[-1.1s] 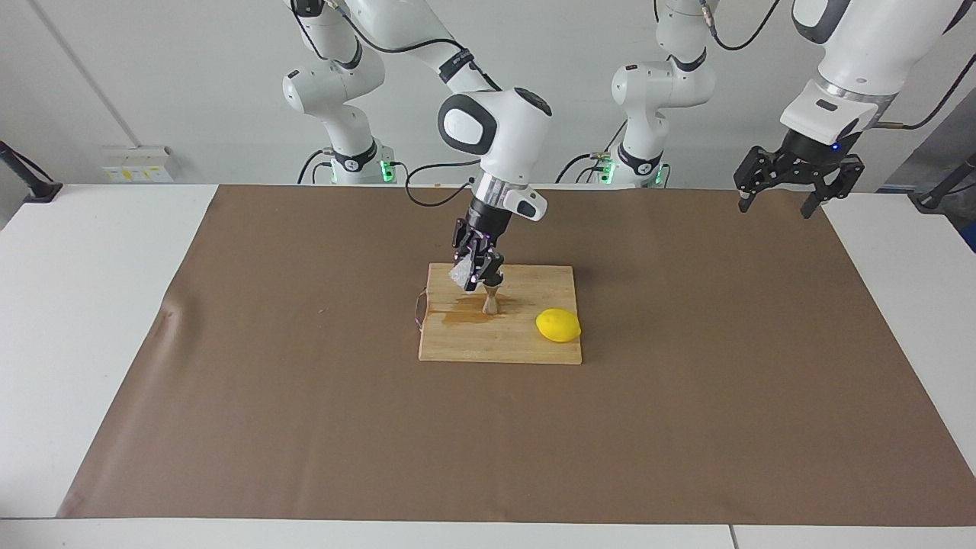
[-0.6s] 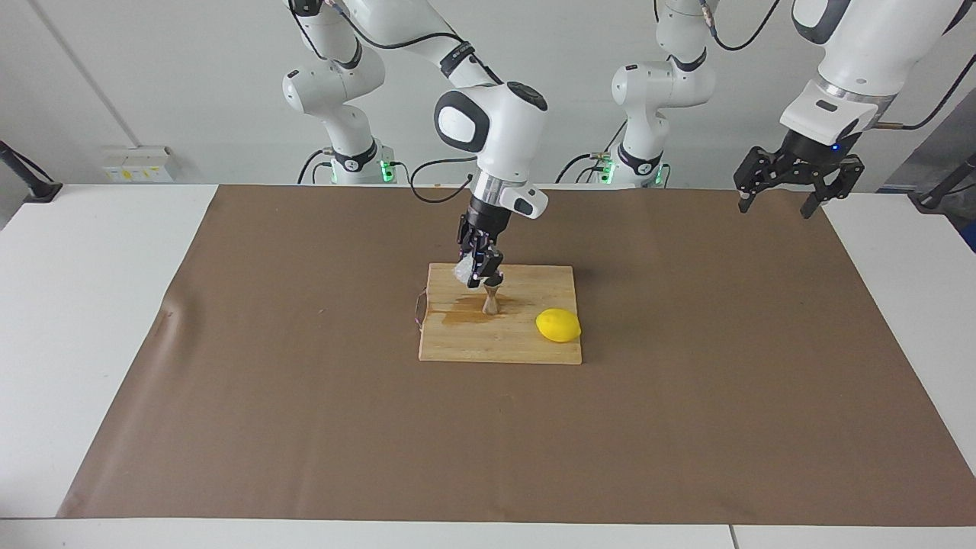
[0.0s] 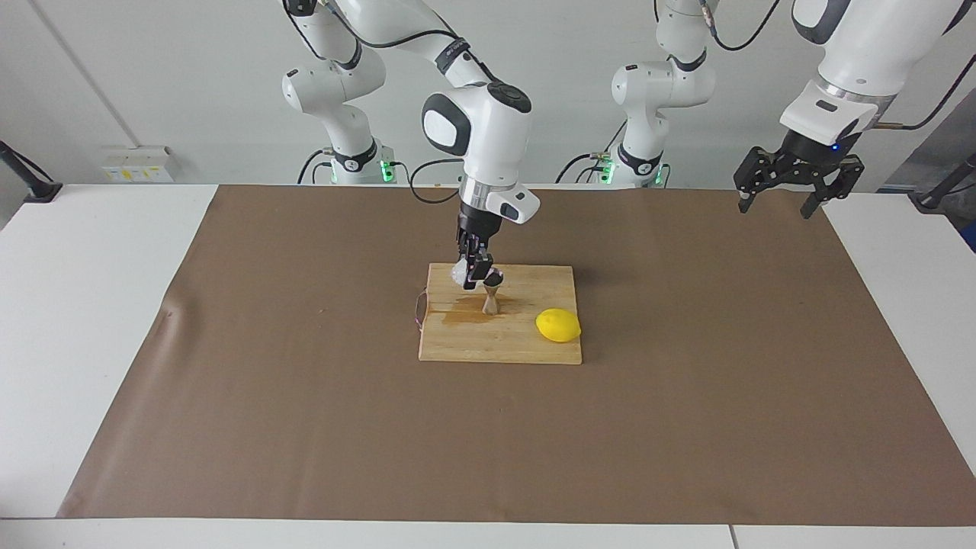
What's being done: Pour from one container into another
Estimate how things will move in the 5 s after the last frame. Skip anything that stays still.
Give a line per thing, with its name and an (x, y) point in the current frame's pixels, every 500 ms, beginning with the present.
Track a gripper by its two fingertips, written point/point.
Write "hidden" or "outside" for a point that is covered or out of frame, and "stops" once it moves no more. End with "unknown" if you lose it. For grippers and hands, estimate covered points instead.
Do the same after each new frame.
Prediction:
small clear plastic cup: (468, 273) (466, 274) (466, 274) (468, 272) (462, 268) (420, 276) (367, 286) (337, 291) (326, 297) (322, 300) (319, 302)
robot's right gripper: (470, 288)/(464, 272) (464, 289)/(460, 273) (464, 290)/(461, 272) (466, 288)/(466, 270) (460, 286)/(460, 268) (419, 295)/(421, 275) (366, 306)/(368, 286) (337, 307)/(341, 288) (328, 314)/(333, 295) (324, 317)/(329, 298) (318, 323)/(328, 288)

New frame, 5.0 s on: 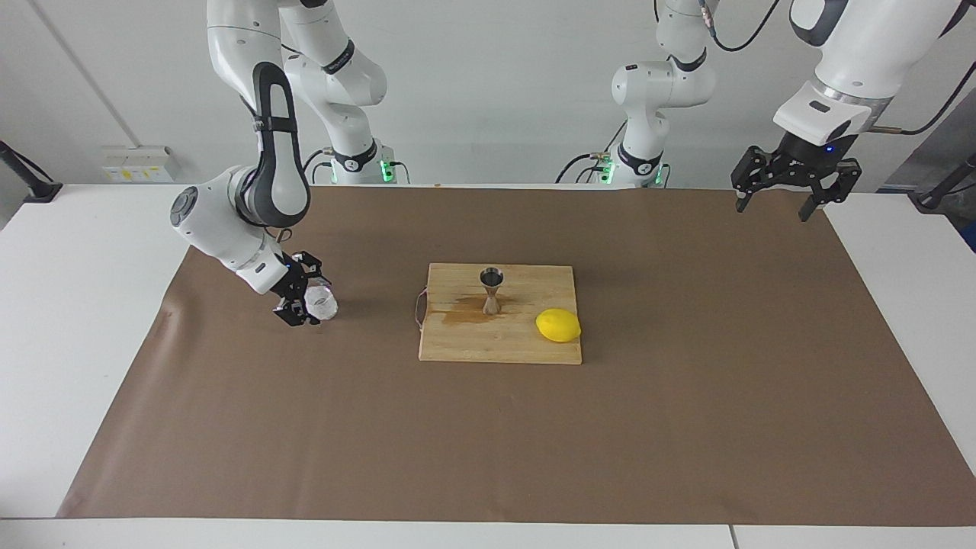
robot's right gripper: (318, 323)/(328, 288) (309, 312)/(321, 277) (322, 300)/(342, 264) (312, 276)/(352, 247) (282, 260)/(336, 248) (275, 229)/(329, 228) (273, 215)/(326, 217) (274, 212)/(326, 214) (272, 212)/(324, 214) (261, 212)/(312, 215) (259, 210)/(310, 214)

